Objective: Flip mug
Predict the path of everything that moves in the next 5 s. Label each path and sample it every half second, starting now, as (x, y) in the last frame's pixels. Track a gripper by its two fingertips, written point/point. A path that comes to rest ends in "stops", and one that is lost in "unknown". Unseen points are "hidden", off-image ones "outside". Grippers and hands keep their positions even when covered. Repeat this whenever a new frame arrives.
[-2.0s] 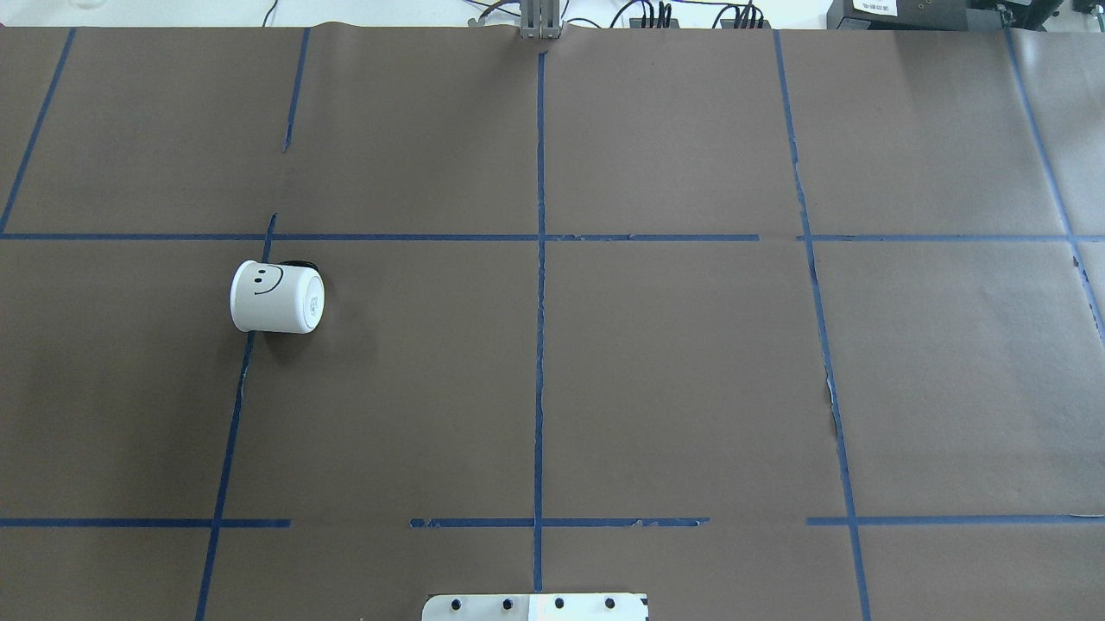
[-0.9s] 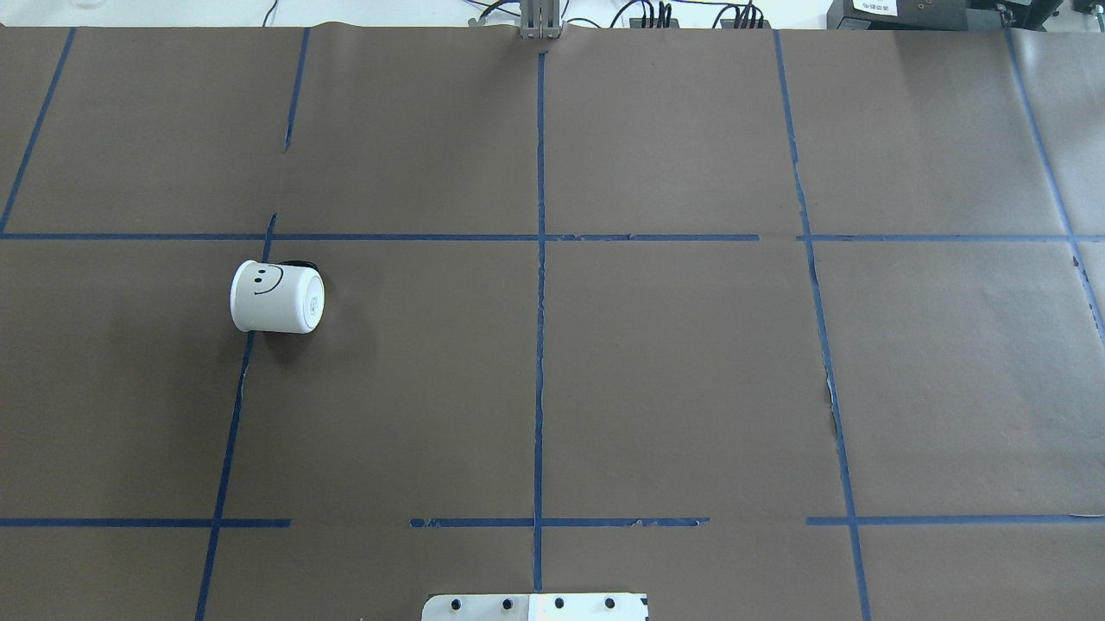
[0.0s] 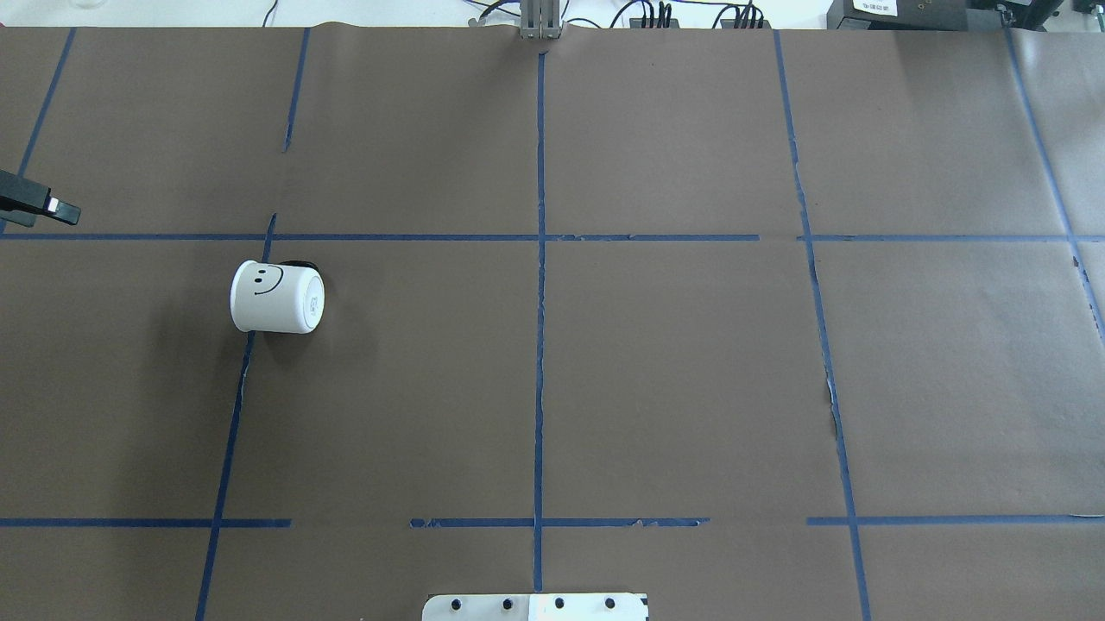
robot's left gripper: (28, 216)/(70, 216) (47, 240)/(85, 227) (87, 229)/(123, 220) (138, 241)/(171, 232) (166, 266)/(193, 251) (200, 278)/(224, 255) (231, 281)/(252, 255) (247, 283)/(268, 255) (259, 293)/(279, 268) (274, 288)/(283, 277) (287, 285)/(288, 283)

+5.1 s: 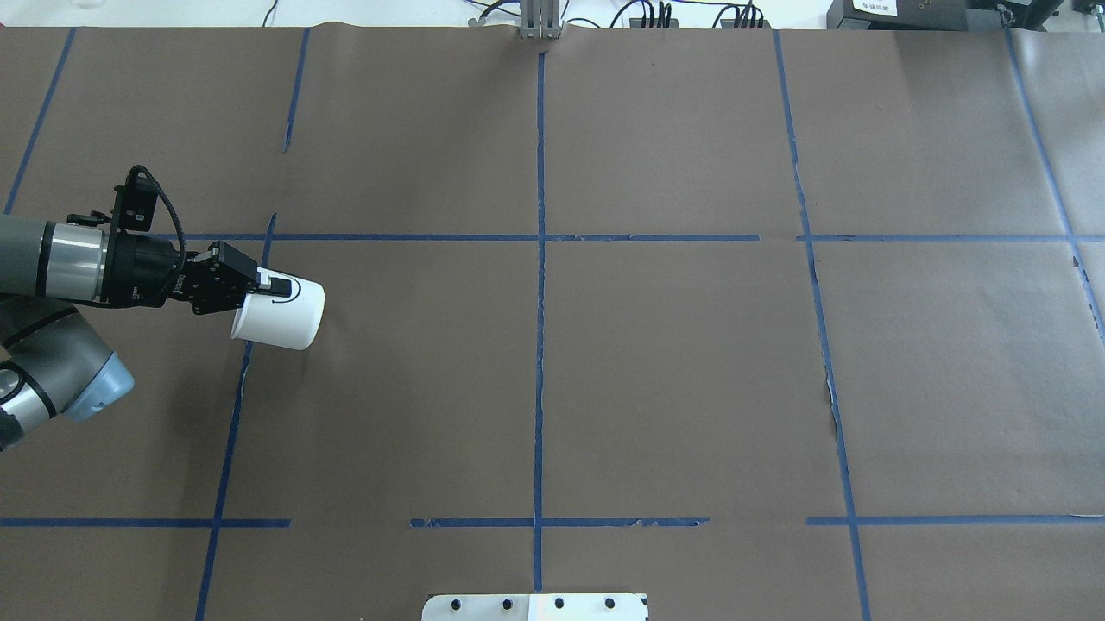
white smiley mug: (278, 309) (291, 307) (328, 256) (392, 225) (449, 224) (485, 237) (514, 254) (536, 271) (537, 283) stops
robot's left gripper: (289, 290)/(290, 288) (304, 287)/(305, 285) (341, 233)/(342, 231) (412, 195)/(415, 193) (484, 203)/(488, 202) (536, 216)/(540, 216) (561, 249)/(564, 249) (555, 274)/(558, 275) (562, 286)/(565, 287) (557, 286)/(572, 289) (534, 280)/(595, 293)

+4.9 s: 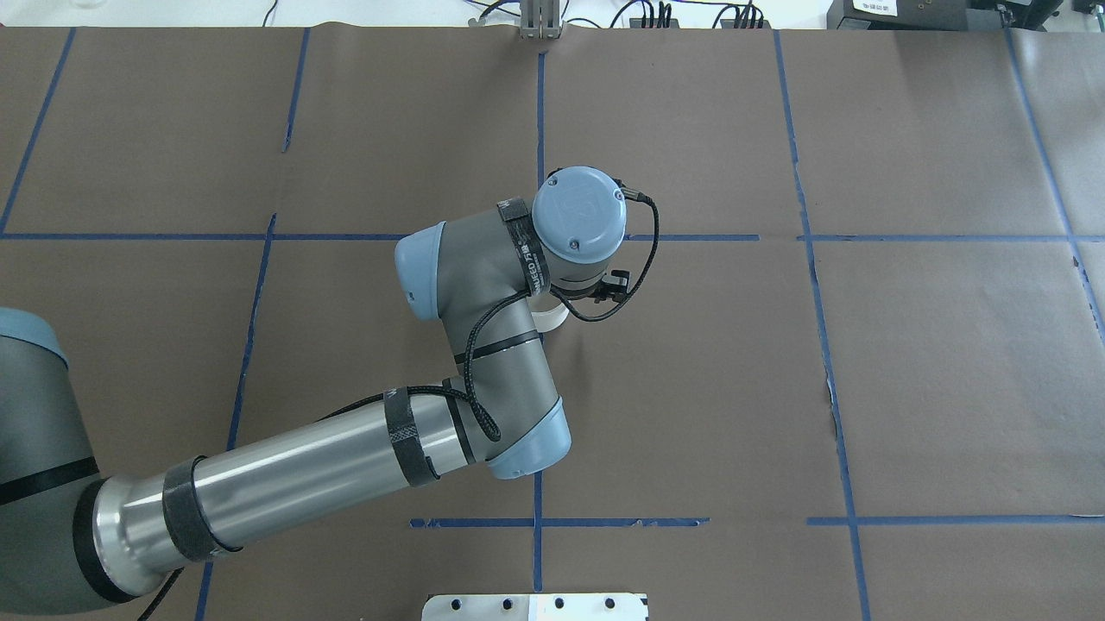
robot's left gripper: (536, 282)/(591, 293) (538, 269)/(603, 283) (508, 204)/(585, 222) (342, 76)/(429, 105) (126, 43)/(202, 80) outside outside outside outside outside outside

